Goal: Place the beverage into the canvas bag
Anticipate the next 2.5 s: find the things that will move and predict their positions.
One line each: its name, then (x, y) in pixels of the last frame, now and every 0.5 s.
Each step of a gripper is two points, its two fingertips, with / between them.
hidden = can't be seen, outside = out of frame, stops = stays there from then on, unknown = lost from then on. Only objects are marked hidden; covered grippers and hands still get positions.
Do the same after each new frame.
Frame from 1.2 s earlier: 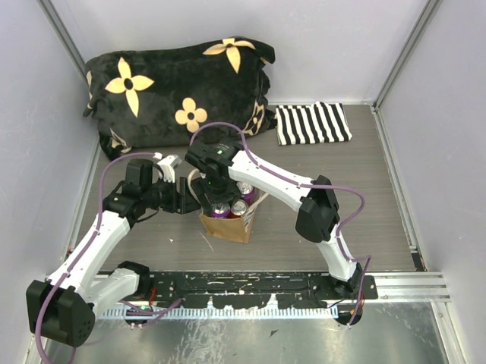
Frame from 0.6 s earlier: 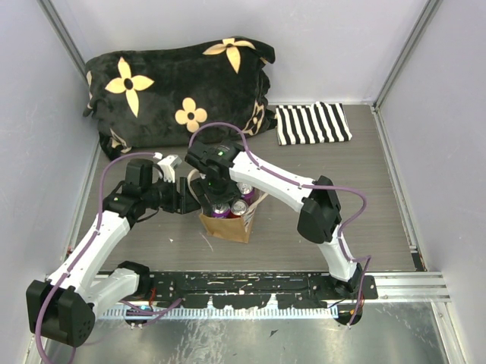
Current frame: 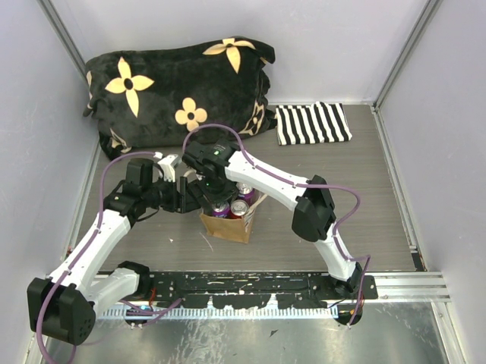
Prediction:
robot's left gripper: (189, 202)/(200, 204) (188, 204)/(200, 206) (188, 205)/(200, 207) (189, 204)/(200, 206) (192, 197)/(203, 200) (176, 182)/(192, 185)
robot's right gripper: (210, 217)/(227, 206) (214, 223)/(230, 211) (208, 216)/(230, 201) (207, 208)/(229, 193) (214, 183)/(241, 171) (260, 146)/(290, 147)

